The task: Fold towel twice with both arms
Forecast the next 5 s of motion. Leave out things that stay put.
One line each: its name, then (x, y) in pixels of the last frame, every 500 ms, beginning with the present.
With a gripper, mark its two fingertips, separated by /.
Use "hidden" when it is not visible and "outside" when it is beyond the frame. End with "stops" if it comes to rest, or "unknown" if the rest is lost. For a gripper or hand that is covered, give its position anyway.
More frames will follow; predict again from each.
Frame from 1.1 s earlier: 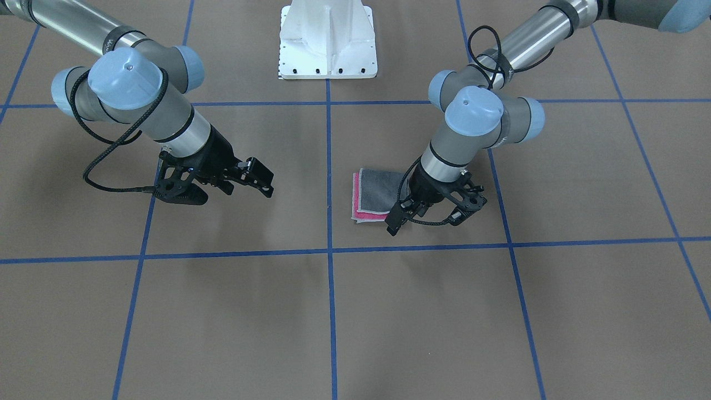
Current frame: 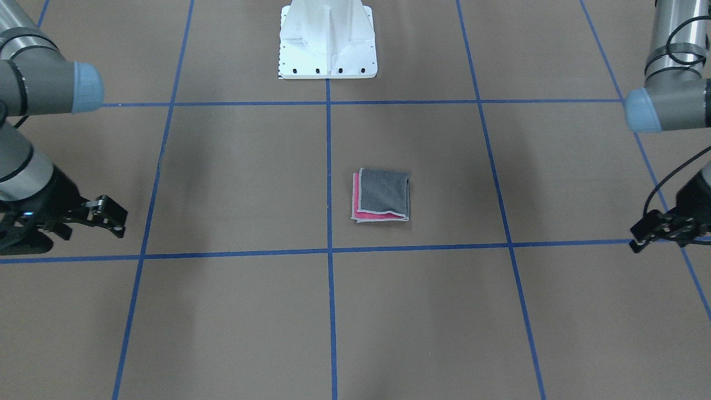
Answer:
robot's left gripper: (676, 244)/(634, 249) outside outside outside outside outside outside stops
robot's right gripper: (121, 233)/(71, 236) outside outside outside outside outside outside outside outside stops

